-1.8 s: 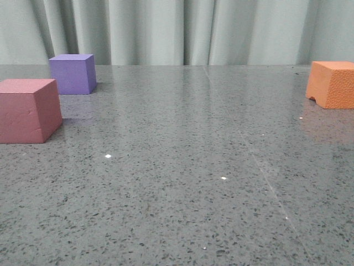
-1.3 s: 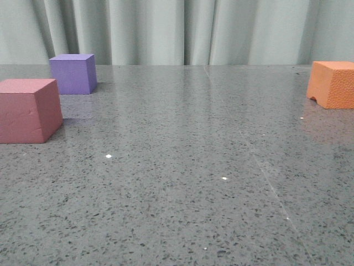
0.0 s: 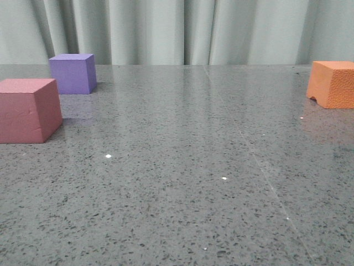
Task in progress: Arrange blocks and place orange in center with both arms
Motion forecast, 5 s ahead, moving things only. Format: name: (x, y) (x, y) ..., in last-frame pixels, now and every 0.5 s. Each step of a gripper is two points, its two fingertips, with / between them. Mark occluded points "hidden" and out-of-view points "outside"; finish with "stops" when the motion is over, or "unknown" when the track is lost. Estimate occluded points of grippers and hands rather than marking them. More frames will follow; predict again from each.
orange foam block: (337, 85) (337, 85) (337, 85) (337, 85) (330, 71) (320, 48) (237, 54) (199, 82) (195, 88) stops
right gripper: outside outside (331, 38)/(353, 40) (322, 70)/(353, 71) (309, 68)/(352, 68) (296, 50)/(347, 45) (213, 54)/(264, 51) (174, 83)/(223, 82) (169, 76)/(225, 80) (181, 35)/(241, 39) outside

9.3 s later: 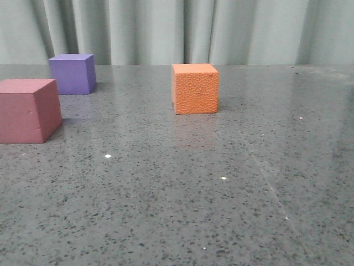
orange foam block: (195, 88) (195, 88) (195, 88) (195, 88) (195, 88) (195, 88) (195, 88) (195, 88) (195, 88) (190, 83) (166, 78)
left gripper: outside outside outside outside outside (168, 27)/(225, 15) (166, 23)/(225, 12) (163, 42)/(221, 36) (160, 77)/(219, 74) (163, 79)/(213, 79) (144, 74)/(189, 76)

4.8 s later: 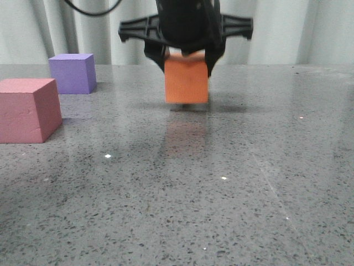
orange foam block: (186, 78) (133, 78) (80, 77) (53, 81) (59, 88) stops
left gripper: (166, 75)/(209, 76) (110, 73)/(157, 76) (53, 71)/(105, 76) (25, 74)/(78, 80) (28, 84)/(86, 89) (23, 87)/(90, 93) outside outside outside outside outside

